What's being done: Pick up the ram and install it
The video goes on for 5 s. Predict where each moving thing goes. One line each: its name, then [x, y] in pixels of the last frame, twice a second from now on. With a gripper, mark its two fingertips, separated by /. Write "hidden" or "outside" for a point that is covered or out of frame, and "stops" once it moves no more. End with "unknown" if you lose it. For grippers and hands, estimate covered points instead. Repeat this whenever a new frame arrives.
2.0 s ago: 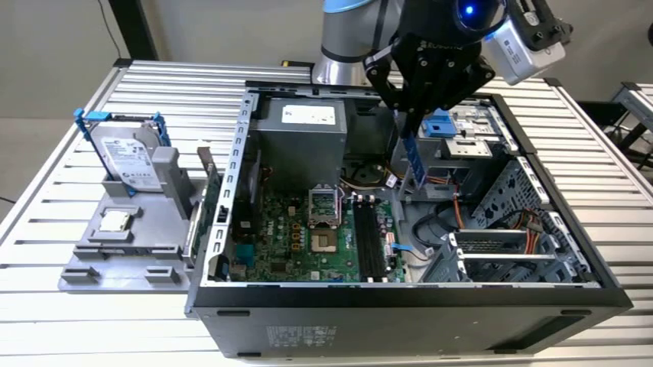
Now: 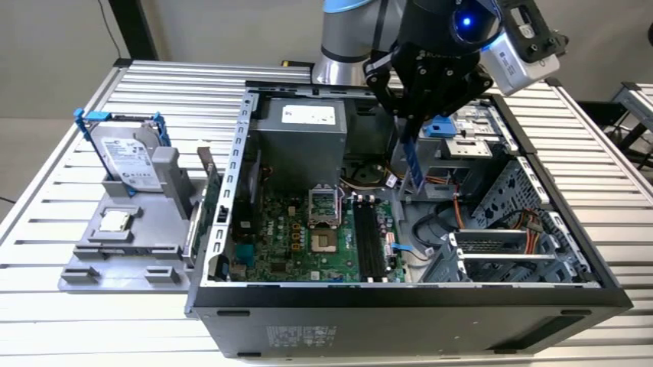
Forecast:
blue RAM stick: [409, 150] [409, 151] [408, 153] [407, 154] [407, 157] [406, 162] [404, 168] [402, 173] [401, 178] [399, 184] [397, 190]
gripper: [406, 139]/[406, 139] [405, 140]/[405, 140] [405, 142]/[405, 142] [405, 143]/[405, 143] [404, 144]/[404, 144] [403, 148]/[403, 148] [401, 154]/[401, 154] [399, 159]/[399, 159] [399, 163]/[399, 163] [397, 168]/[397, 168] [396, 173]/[396, 173]

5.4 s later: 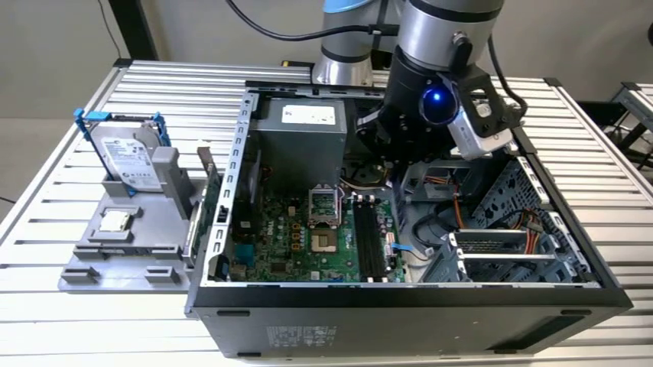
blue RAM stick: [396, 194] [395, 198] [394, 201] [393, 204] [392, 207] [391, 211] [390, 215] [389, 219] [388, 223] [387, 227] [386, 230]
gripper: [395, 177]/[395, 177] [393, 181]/[393, 181] [391, 184]/[391, 184] [390, 185]/[390, 185] [389, 188]/[389, 188] [389, 192]/[389, 192] [388, 197]/[388, 197] [388, 204]/[388, 204] [388, 204]/[388, 204] [387, 208]/[387, 208] [386, 213]/[386, 213]

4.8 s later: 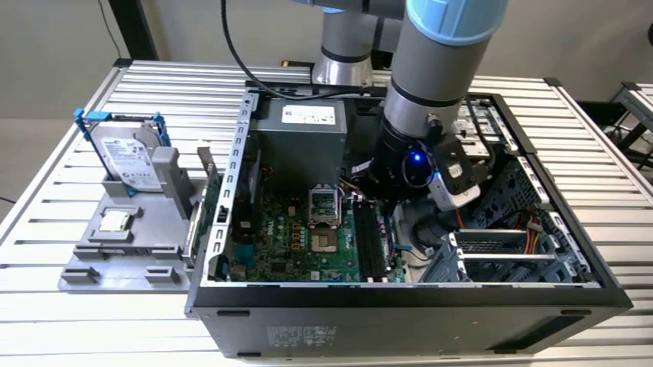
gripper: [386, 211]/[386, 211] [385, 215]/[385, 215] [383, 218]/[383, 218] [382, 219]/[382, 219] stops

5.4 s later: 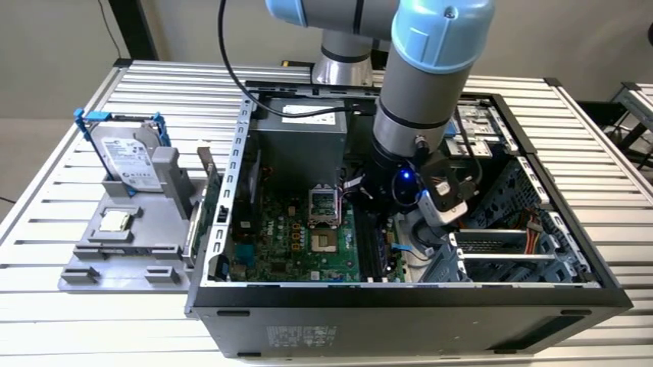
gripper: [379, 223]/[379, 223] [378, 225]/[378, 225] [378, 226]/[378, 226] [378, 226]/[378, 226] [406, 221]/[352, 222] [406, 220]/[352, 220] [410, 212]/[353, 212] [412, 207]/[354, 207] [382, 212]/[382, 212] stops

